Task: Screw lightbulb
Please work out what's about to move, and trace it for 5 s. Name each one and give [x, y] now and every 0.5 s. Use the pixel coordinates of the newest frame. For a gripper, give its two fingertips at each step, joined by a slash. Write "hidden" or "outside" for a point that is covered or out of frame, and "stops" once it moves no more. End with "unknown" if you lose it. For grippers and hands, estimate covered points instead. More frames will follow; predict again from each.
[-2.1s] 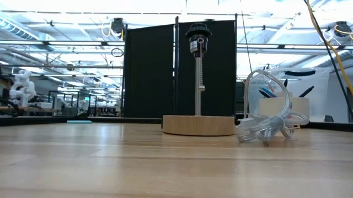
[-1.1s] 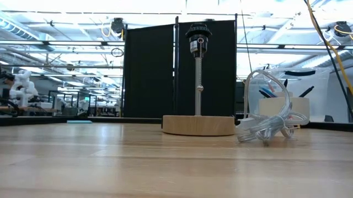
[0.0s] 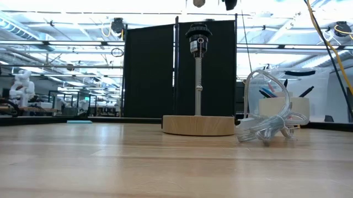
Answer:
right gripper: outside outside outside [192, 2]/[203, 9] [192, 5]/[204, 12] [192, 5]/[204, 13] [192, 7]/[203, 14] [192, 8]/[203, 14] [192, 10]/[204, 16] [193, 12]/[205, 17] [193, 12]/[206, 18]

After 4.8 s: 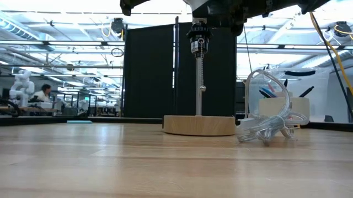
left gripper: [185, 0]/[190, 0] [185, 0]/[190, 0] [184, 0]/[189, 0] [179, 0]/[182, 0] [179, 0]/[180, 5] [186, 0]/[181, 0] [190, 0]/[181, 0] [193, 0]/[181, 0] [191, 0]/[181, 0] [188, 0]/[181, 0] [185, 0]/[181, 0]
right gripper: [193, 13]/[205, 18] [195, 10]/[207, 17] [204, 5]/[210, 15] [216, 0]/[218, 12] [228, 4]/[220, 12] [222, 0]/[218, 2] [220, 0]/[217, 0] [218, 0]/[216, 0] [216, 0]/[215, 0] [214, 0]/[213, 0] outside

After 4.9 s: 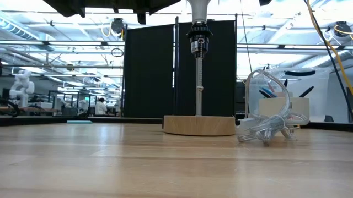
left gripper: [185, 0]/[181, 0] outside outside outside outside [193, 0]/[183, 0] [188, 0]/[180, 0] outside outside outside [194, 0]/[184, 0]

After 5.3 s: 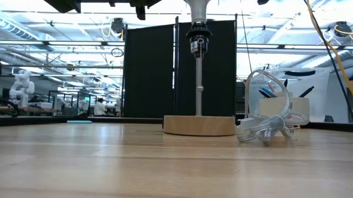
left gripper: [193, 0]/[183, 0] [188, 0]/[181, 0] [183, 0]/[180, 1] [179, 0]/[180, 3] outside outside outside outside outside [189, 0]/[183, 0] outside

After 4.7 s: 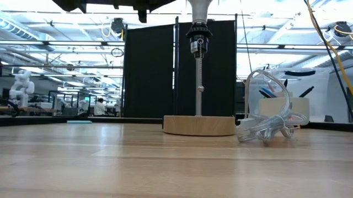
left gripper: [189, 0]/[183, 0] outside outside outside outside [182, 0]/[182, 4] outside outside outside outside outside

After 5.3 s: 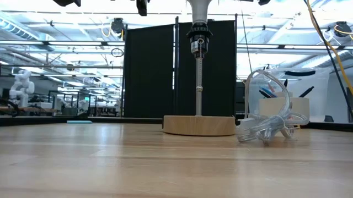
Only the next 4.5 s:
left gripper: outside [179, 0]/[180, 9] outside outside outside outside [182, 0]/[180, 3] [185, 0]/[180, 0] outside outside

